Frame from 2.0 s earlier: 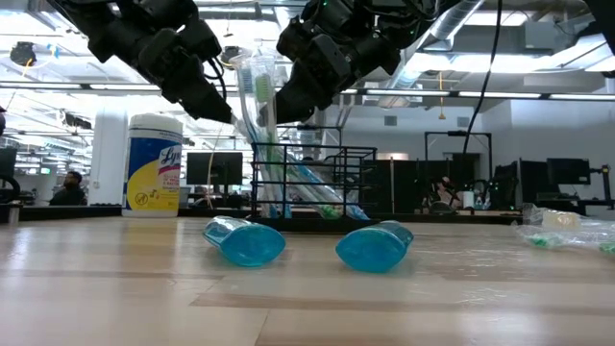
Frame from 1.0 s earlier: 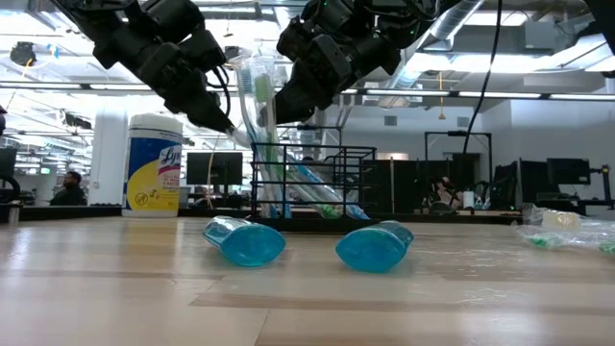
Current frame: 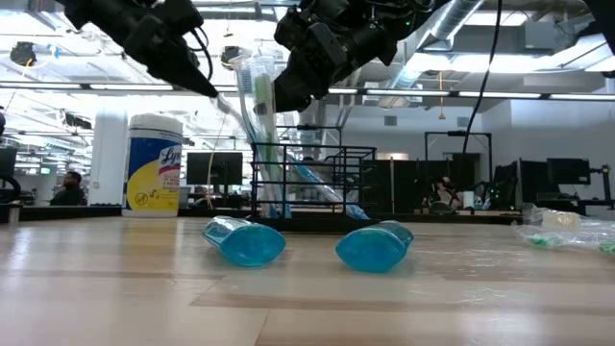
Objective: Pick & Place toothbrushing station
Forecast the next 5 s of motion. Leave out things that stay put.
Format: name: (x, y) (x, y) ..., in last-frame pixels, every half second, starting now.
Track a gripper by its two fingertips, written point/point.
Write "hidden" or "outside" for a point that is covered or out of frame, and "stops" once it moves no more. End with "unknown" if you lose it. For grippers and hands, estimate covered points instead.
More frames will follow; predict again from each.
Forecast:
wrapped green and white toothbrush: (265, 154) (260, 150) (256, 146) (256, 142) (259, 144) (262, 145) (263, 143) (263, 142) (263, 142) (266, 151) (269, 159)
robot's left gripper: (217, 98)/(217, 98) (210, 90)/(210, 90) (218, 80)/(218, 80) (221, 83)/(221, 83) (244, 80)/(244, 80) (239, 90)/(239, 90) (245, 86)/(245, 86) (249, 81)/(249, 81) (245, 78)/(245, 78) stops
robot's right gripper: (257, 101)/(254, 110) (255, 94)/(252, 102) (258, 97)/(254, 104) (258, 97)/(255, 105) (261, 100)/(257, 107) (259, 94)/(254, 101) (259, 90)/(254, 97) stops

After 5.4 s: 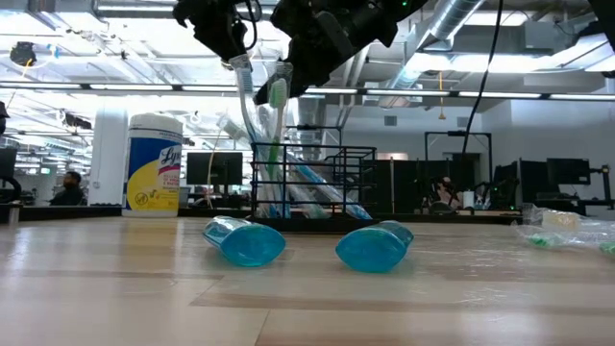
robot's left gripper: (249, 73)/(242, 71) (260, 93)/(255, 91) (255, 112)/(252, 113) (252, 86)/(250, 85) (249, 91)/(247, 91) (249, 93)/(246, 93) (249, 94)/(247, 94) stops
robot's right gripper: (260, 95)/(255, 102) (275, 116)/(270, 120) (265, 121)/(259, 127) (259, 126)/(255, 130) (265, 122)/(262, 124) (262, 117)/(256, 123) (255, 137)/(251, 142) (245, 132)/(245, 133) (246, 130)/(246, 130) (246, 125)/(246, 125) (250, 124)/(249, 125)

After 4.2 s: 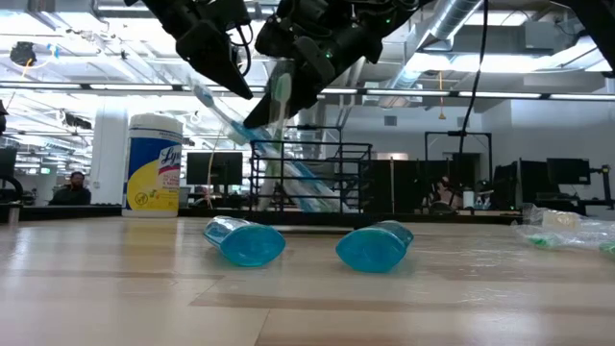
wrapped white toothbrush: (287, 169) (286, 171) (285, 172) (285, 172) (285, 172) (283, 169) (274, 164) stops
robot's left gripper: (250, 98)/(248, 98) (251, 98)/(248, 98) (250, 99)/(248, 98) (250, 99)/(248, 99) (253, 102)/(252, 101) (264, 148)/(262, 149) (243, 57)/(246, 57) (207, 71)/(210, 70) (218, 79)/(220, 78) (202, 96)/(195, 81) (208, 136)/(192, 145)
robot's right gripper: (246, 125)/(246, 126) (246, 121)/(246, 122) (250, 124)/(249, 126) (250, 91)/(249, 95) (351, 125)/(350, 127) (382, 139)/(382, 141) (350, 116)/(352, 119) (333, 72)/(337, 78) (335, 83)/(340, 89) (376, 96)/(376, 114) (370, 148)/(364, 158)

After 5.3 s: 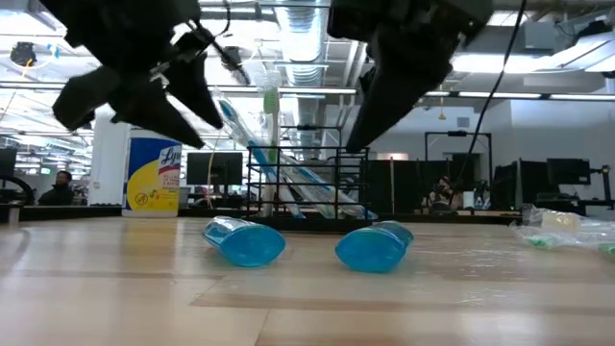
robot's left gripper: (219, 128)/(202, 146) (218, 104)/(200, 121) (214, 98)/(197, 113) (226, 51)/(227, 61) (224, 91)/(220, 100) (204, 126)/(196, 139) (215, 119)/(210, 132) (223, 122)/(221, 130) (245, 84)/(245, 89) (234, 108)/(228, 115) (231, 117)/(227, 121)
robot's right gripper: (363, 142)/(353, 153) (403, 172)/(373, 173) (385, 161)/(356, 162) (301, 51)/(294, 55) (309, 58)/(302, 61) (307, 64)/(301, 66) (309, 95)/(306, 87) (284, 54)/(297, 64) (279, 15)/(294, 32) outside/(292, 17) outside/(289, 14)

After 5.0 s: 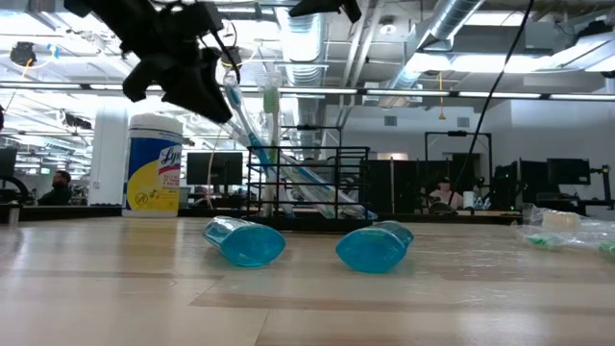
wrapped green and white toothbrush: (275, 166) (275, 166) (275, 166) (275, 166) (275, 165) (268, 151) (265, 148) (263, 147) (273, 140) (271, 147) (267, 153)
wrapped white toothbrush: (271, 162) (271, 162) (271, 162) (271, 162) (271, 161) (243, 163) (226, 187) (215, 216) stops
robot's left gripper: (231, 117)/(227, 121) (237, 130)/(231, 139) (240, 126)/(235, 133) (241, 127)/(239, 130) (239, 127)/(239, 127) (251, 97)/(251, 97) (236, 91)/(236, 91) (232, 86)/(232, 86) (263, 50)/(263, 50) (287, 35)/(286, 36) (285, 32)/(287, 32)
robot's right gripper: outside/(289, 14) outside/(287, 10) outside/(288, 10) outside/(288, 10) outside/(286, 8) outside/(284, 5) outside outside stops

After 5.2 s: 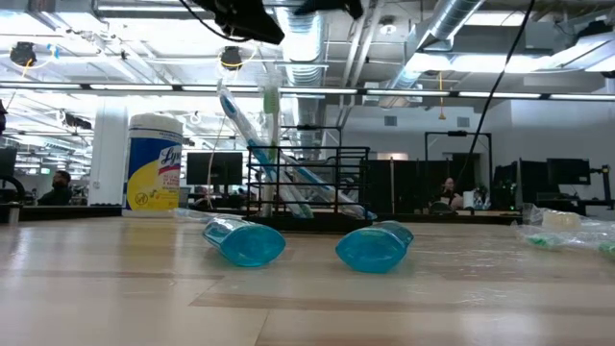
robot's left gripper: (280, 40)/(283, 37) (280, 41)/(282, 36) (279, 44)/(281, 37) (249, 99)/(254, 99) (222, 149)/(229, 143) (212, 173)/(222, 168) (201, 187)/(198, 191) (205, 207)/(201, 212) (209, 204)/(204, 210) (192, 218)/(185, 223) (204, 215)/(202, 218)
robot's right gripper: outside/(295, 15) (329, 32)/(341, 50) (411, 99)/(426, 105) (422, 91)/(444, 103) (416, 97)/(437, 107) (401, 92)/(421, 104) (391, 90)/(411, 104) (371, 78)/(390, 96) (364, 74)/(382, 93) (352, 64)/(369, 85) (346, 56)/(363, 80)

